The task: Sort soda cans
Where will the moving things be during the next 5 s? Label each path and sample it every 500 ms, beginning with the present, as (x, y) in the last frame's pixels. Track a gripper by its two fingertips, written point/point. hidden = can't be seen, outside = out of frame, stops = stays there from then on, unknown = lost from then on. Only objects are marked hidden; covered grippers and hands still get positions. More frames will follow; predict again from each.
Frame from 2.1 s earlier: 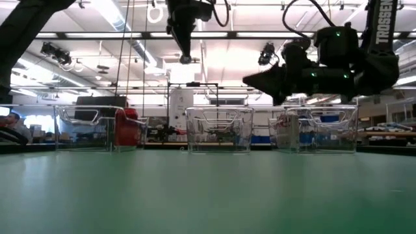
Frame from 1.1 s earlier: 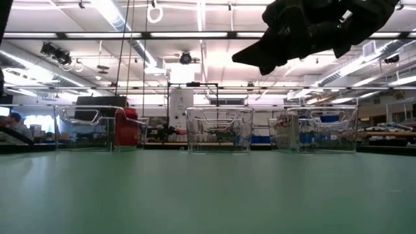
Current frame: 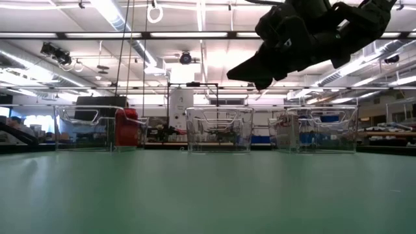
robot's right gripper: (228, 76)/(227, 78) (229, 77)/(228, 79) (229, 77)/(228, 79) (229, 77)/(228, 79) (230, 77)/(229, 78) (230, 75)/(229, 77) (232, 74)/(230, 76) (232, 76)/(230, 78) (235, 90)/(233, 92) (242, 92)/(240, 94) (251, 88)/(248, 91)

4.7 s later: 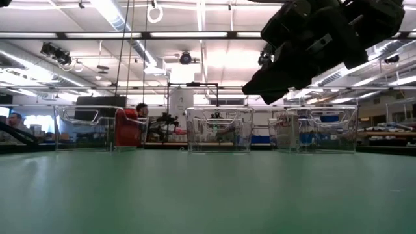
green Sprite can: hidden hidden hidden hidden hidden hidden (0, 109) (0, 109) (5, 110) (13, 112) (24, 114)
robot's right gripper: (246, 91)/(243, 93) (252, 87)/(249, 90) (254, 91)/(251, 94) (256, 93)/(252, 96) (257, 94)/(253, 98) (258, 89)/(252, 94) (251, 75)/(242, 84) (251, 75)/(242, 85) (248, 80)/(246, 82) (246, 79)/(245, 80) (237, 70)/(236, 71)

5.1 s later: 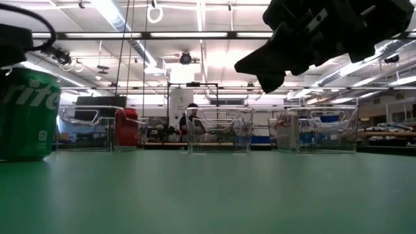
green Sprite can: (26, 114) (42, 114) (69, 113) (91, 111) (106, 108) (108, 106) (106, 106) stops
robot's left gripper: (6, 119)/(6, 119) (20, 142)/(20, 142) (61, 131)/(61, 131) (96, 115)/(96, 115) (121, 95)/(121, 95) (101, 106)/(101, 106) (78, 122)/(78, 122) (75, 124)/(75, 124) (83, 119)/(83, 119) (85, 118)/(85, 118) (89, 114)/(89, 114)
robot's right gripper: (236, 69)/(236, 70) (234, 63)/(233, 65) (232, 59)/(231, 60) (232, 58)/(231, 61) (220, 30)/(217, 36) outside/(193, 3) outside/(148, 32) (103, 38)/(125, 65) (91, 41)/(115, 75) (87, 55)/(113, 86) (84, 93)/(105, 110)

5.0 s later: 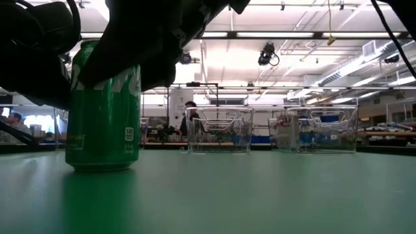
green Sprite can: (103, 106) (117, 98) (188, 38) (198, 79) (207, 120) (209, 130) stops
robot's left gripper: (89, 114)/(89, 114) (101, 99)/(101, 99) (108, 90)/(108, 89) (108, 89)/(108, 89) (108, 89)/(108, 89) (107, 90)/(107, 90) (106, 91)/(106, 91) (102, 94)/(102, 94) (87, 18)/(87, 18) outside outside
robot's right gripper: (84, 93)/(105, 110) (100, 68)/(115, 91) (176, 27)/(186, 37) (200, 70)/(211, 72) (199, 117)/(208, 119) (198, 121)/(208, 124) (197, 118)/(207, 120) (199, 78)/(209, 82) (209, 41)/(209, 42) (214, 22)/(214, 22) (222, 37)/(221, 37)

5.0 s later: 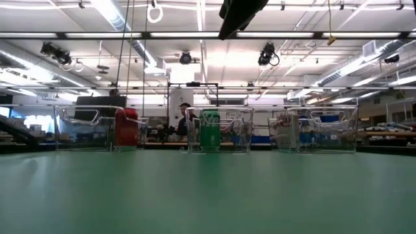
robot's right gripper: (222, 37)/(221, 37) (220, 30)/(220, 30) (223, 32)/(223, 32) (224, 33)/(224, 33) (225, 34)/(225, 34) (226, 34)/(226, 34) (227, 34)/(227, 34) (229, 33)/(229, 33) (231, 32)/(231, 33) (236, 24)/(235, 25) (237, 22)/(237, 22)

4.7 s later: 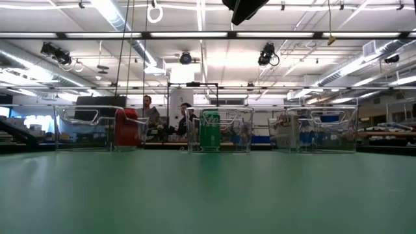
robot's right gripper: (237, 22)/(237, 23) (237, 21)/(237, 22) (243, 22)/(242, 23) (246, 20)/(246, 21) (247, 19)/(247, 20) (249, 20)/(248, 20) (250, 20)/(249, 21) (251, 21)/(250, 22) (254, 22)/(254, 22) stops

